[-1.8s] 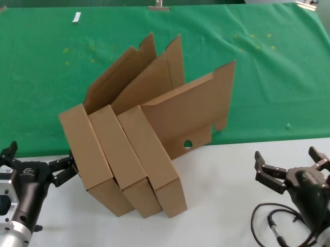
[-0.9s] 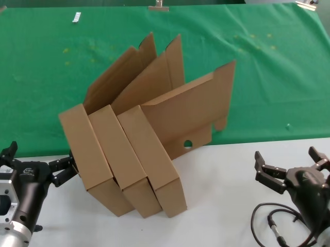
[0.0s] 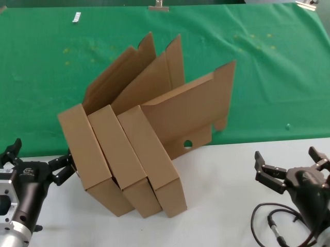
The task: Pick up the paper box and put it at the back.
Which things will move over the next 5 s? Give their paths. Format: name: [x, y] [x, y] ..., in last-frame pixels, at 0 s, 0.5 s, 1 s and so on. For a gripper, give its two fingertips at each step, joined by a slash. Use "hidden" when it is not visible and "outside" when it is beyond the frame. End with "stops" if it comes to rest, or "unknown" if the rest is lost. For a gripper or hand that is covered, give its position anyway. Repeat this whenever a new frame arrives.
robot's left gripper: [27, 152]/[78, 154] [37, 149]/[71, 150] [47, 147]/[63, 148] [53, 147]/[58, 147] [53, 147]/[58, 147] [50, 147]/[61, 147] [40, 148]/[69, 149] [29, 152]/[77, 153] [25, 153]/[79, 155] stops
robot's right gripper: [257, 157]/[311, 150] [257, 157]/[311, 150] [257, 157]/[311, 150] [257, 157]/[311, 150] [257, 157]/[311, 150] [257, 157]/[311, 150] [257, 157]/[311, 150] [257, 157]/[311, 150] [258, 154]/[311, 147] [261, 137]/[310, 121] [246, 168]/[270, 127]

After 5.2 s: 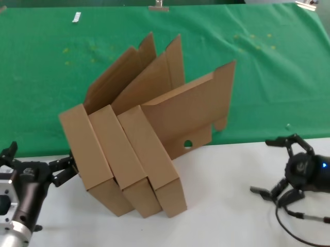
brown cardboard box with open lid: [173, 133] [173, 133] [173, 133] [174, 135] [176, 136] [196, 125] [240, 70] [257, 13] [277, 24] [282, 52] [287, 60]
robot's right gripper: [253, 191]/[266, 145] [230, 229]/[227, 174] [191, 240]/[184, 188] [175, 235]/[169, 196] [174, 222]/[172, 206] [177, 206]/[176, 200] [204, 120]/[204, 116] [246, 56]/[247, 52] [284, 79]/[284, 75] [291, 113]/[291, 109] [291, 118]/[291, 115]

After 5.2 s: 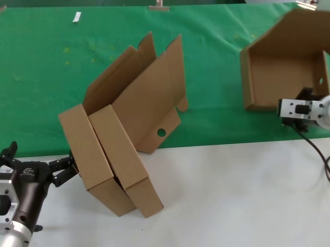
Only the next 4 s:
brown cardboard box with open lid: [289, 58] [286, 57] [284, 55] [282, 54] stops
robot's right gripper: [291, 116]/[291, 112] [288, 109]/[289, 99] [288, 95]/[300, 70] [286, 109]/[323, 92] [267, 146]/[299, 155] [247, 154]/[281, 164] [244, 157]/[282, 163] [244, 159]/[287, 161] [246, 160]/[294, 158]

